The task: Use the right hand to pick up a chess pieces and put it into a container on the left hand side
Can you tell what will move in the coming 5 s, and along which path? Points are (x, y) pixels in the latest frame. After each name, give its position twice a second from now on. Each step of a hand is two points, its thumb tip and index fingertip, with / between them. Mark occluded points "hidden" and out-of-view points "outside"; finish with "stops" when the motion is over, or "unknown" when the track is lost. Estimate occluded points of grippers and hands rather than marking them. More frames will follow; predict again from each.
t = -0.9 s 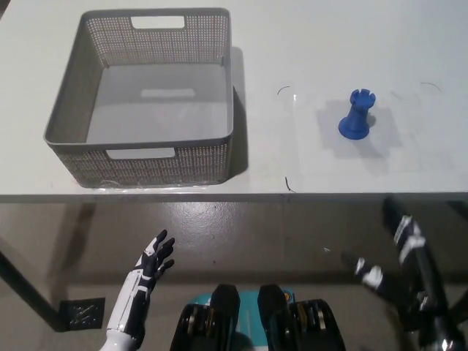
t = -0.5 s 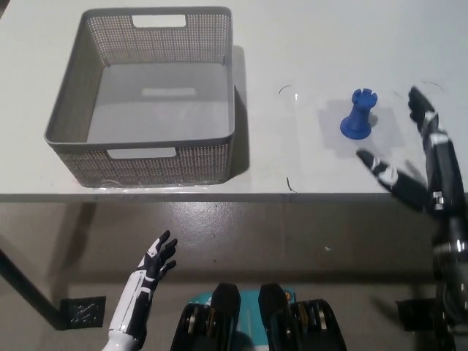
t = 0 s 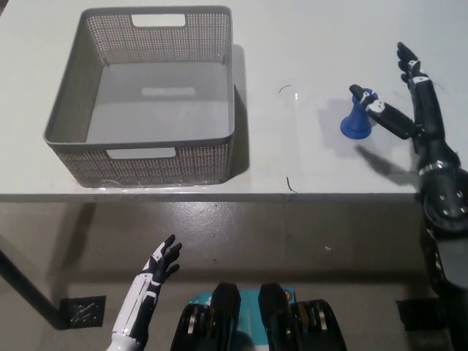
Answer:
blue chess rook: (358, 115) (358, 115) (358, 115) (359, 115) (381, 120) (385, 125) (368, 57) (289, 7) (173, 20) (162, 59) (187, 102)
left robot hand: (162, 249)/(173, 236) (167, 252)/(178, 239) (167, 252)/(179, 240) (167, 253)/(179, 240) (168, 249)/(181, 237) (169, 247)/(182, 234) (169, 247)/(182, 234) (170, 248)/(183, 235) (171, 249)/(184, 236) (172, 248)/(186, 235) (175, 244)/(189, 232)
right robot hand: (352, 88)/(400, 44) (339, 87)/(380, 61) (340, 98)/(376, 76) (343, 103)/(374, 84) (363, 107)/(373, 92) (368, 112)/(370, 98) (348, 50)/(358, 21) (262, 1)/(272, 0) (143, 12)/(147, 0) (136, 51)/(138, 7) (141, 88)/(157, 37)

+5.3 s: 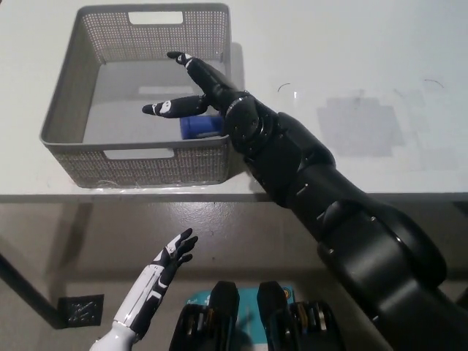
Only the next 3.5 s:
blue chess rook: (203, 127) (203, 106) (203, 89) stops
left robot hand: (177, 241)/(191, 230) (178, 240)/(192, 229) (178, 239)/(192, 228) (175, 239)/(189, 228) (167, 239)/(181, 226) (156, 244)/(169, 231) (141, 258)/(152, 244) (132, 261)/(143, 246)
right robot hand: (144, 110)/(168, 54) (178, 61)/(205, 27) (246, 0)/(287, 0) (312, 64)/(367, 42) (372, 219)/(428, 144) (363, 284)/(407, 224) (366, 313)/(407, 256) (365, 314)/(404, 259)

